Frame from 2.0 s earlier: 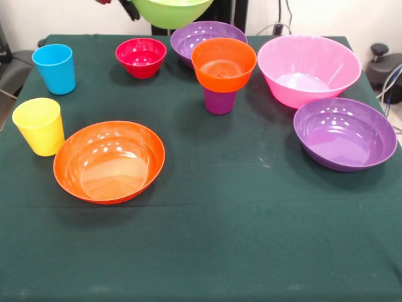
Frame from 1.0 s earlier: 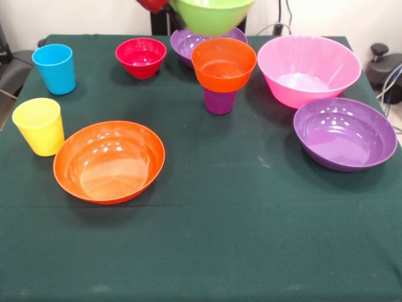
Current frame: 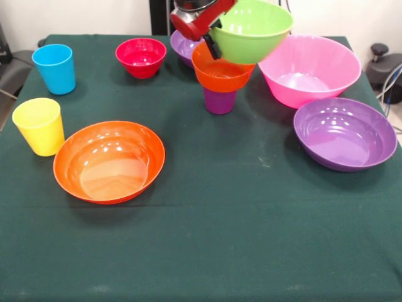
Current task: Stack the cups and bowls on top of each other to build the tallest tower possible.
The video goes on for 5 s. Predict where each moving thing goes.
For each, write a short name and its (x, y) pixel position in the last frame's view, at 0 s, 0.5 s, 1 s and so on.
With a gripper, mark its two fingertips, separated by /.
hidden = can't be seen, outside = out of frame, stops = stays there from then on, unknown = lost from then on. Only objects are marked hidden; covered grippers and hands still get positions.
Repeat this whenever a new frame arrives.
green bowl: (249, 31) (238, 20) (235, 17) (237, 19) (237, 25) (231, 35) (229, 40) (225, 39) (221, 38) (221, 33) (224, 27)
robot gripper: (218, 58)/(224, 52) (205, 47)/(212, 41) (200, 43)/(207, 37) (202, 45)/(209, 40) (203, 51)/(209, 45) (195, 62)/(201, 56) (192, 68)/(199, 62) (190, 67)/(196, 61) (185, 65)/(192, 60) (187, 61)/(193, 55) (190, 52)/(196, 47)

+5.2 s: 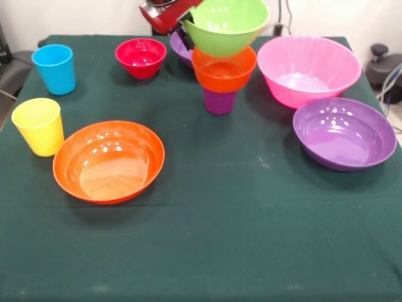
green bowl: (225, 24) (229, 28) (233, 28) (234, 29) (236, 31) (235, 36) (238, 42) (239, 44) (239, 46) (237, 47) (227, 46)
robot gripper: (191, 49)/(197, 44) (196, 52)/(202, 47) (201, 53)/(207, 48) (202, 54)/(208, 49) (202, 57)/(208, 52) (201, 63)/(207, 58) (204, 70)/(211, 65) (205, 73)/(211, 68) (205, 74)/(211, 69) (202, 74)/(209, 69) (192, 74)/(198, 69)

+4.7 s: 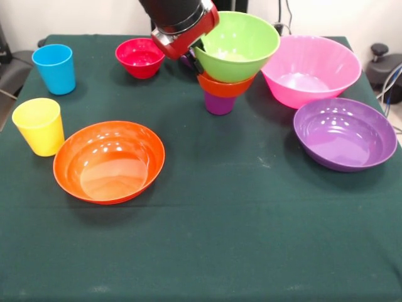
green bowl: (236, 47) (222, 46) (214, 48) (214, 48) (208, 47) (203, 45) (199, 38) (204, 26) (225, 27) (246, 43) (253, 68)
small orange bowl: (227, 69) (221, 69) (214, 70) (214, 70) (209, 69) (204, 66) (200, 59) (204, 48) (229, 56) (249, 74) (258, 96)
purple cup: (220, 89) (220, 89) (220, 89) (220, 89) (220, 89) (220, 89) (220, 89) (220, 89) (229, 97) (232, 107) (223, 139)
large pink bowl: (309, 72) (309, 72) (309, 72) (309, 72) (309, 72) (309, 72) (309, 72) (309, 72) (314, 71) (329, 71) (338, 70)
robot gripper: (200, 74)/(207, 69) (186, 74)/(192, 69) (178, 76)/(185, 71) (178, 76)/(184, 71) (173, 75)/(179, 70) (167, 72)/(174, 67) (165, 66)/(171, 61) (172, 55)/(178, 50) (197, 57)/(203, 52) (218, 75)/(225, 70) (225, 101)/(232, 96)

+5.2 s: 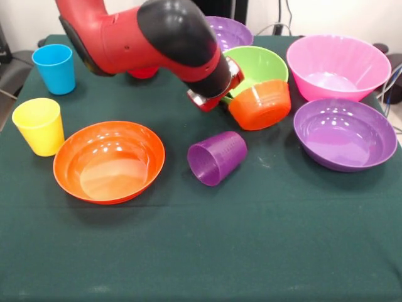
green bowl: (253, 77) (250, 75) (249, 76) (249, 78) (254, 82) (254, 83) (248, 88) (231, 94) (219, 97) (211, 99) (211, 99)
small orange bowl: (259, 104) (255, 110) (256, 118) (258, 135) (259, 136) (259, 136) (259, 139) (260, 143) stops
purple cup: (217, 158) (221, 163) (213, 157) (204, 152) (204, 152) (204, 152) (204, 154) (203, 159) (203, 158) stops
robot gripper: (225, 111)/(231, 106) (222, 111)/(229, 106) (225, 112)/(231, 107) (228, 115)/(237, 108) (227, 118)/(247, 102) (224, 120)/(245, 103) (211, 128)/(233, 108) (186, 128)/(208, 106) (167, 124)/(191, 107) (147, 113)/(174, 99) (124, 95)/(155, 82)

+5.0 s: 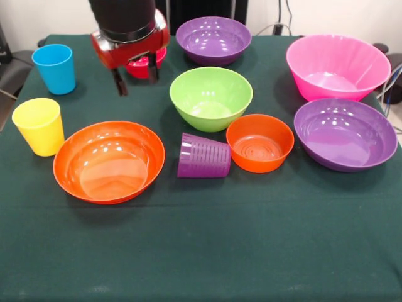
green bowl: (211, 99) (211, 99) (211, 99) (211, 99) (212, 98) (212, 97) (212, 97) (212, 97) (212, 97) (213, 93) (216, 85)
large orange bowl: (109, 162) (109, 162) (111, 162) (118, 157) (120, 154) stops
robot gripper: (124, 95)/(155, 82) (124, 144)/(155, 130) (154, 151)/(181, 136) (159, 140)/(187, 129) (156, 125)/(186, 116) (156, 111)/(186, 102) (156, 104)/(187, 94) (156, 101)/(187, 91) (155, 112)/(185, 103) (161, 118)/(190, 110) (172, 121)/(200, 113)

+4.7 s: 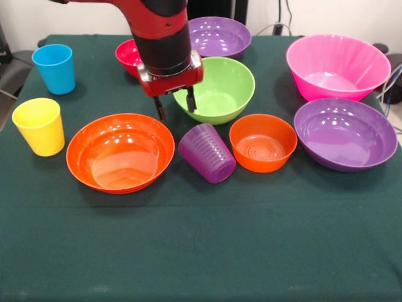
green bowl: (214, 91) (218, 81) (216, 75) (211, 76) stops
robot gripper: (163, 120)/(192, 111) (178, 122)/(206, 114) (193, 118)/(220, 109) (197, 109)/(225, 100) (179, 100)/(210, 91) (137, 83)/(172, 74) (89, 54)/(128, 48) (71, 38)/(111, 33) (61, 42)/(101, 37) (53, 49)/(93, 44) (33, 44)/(73, 40)

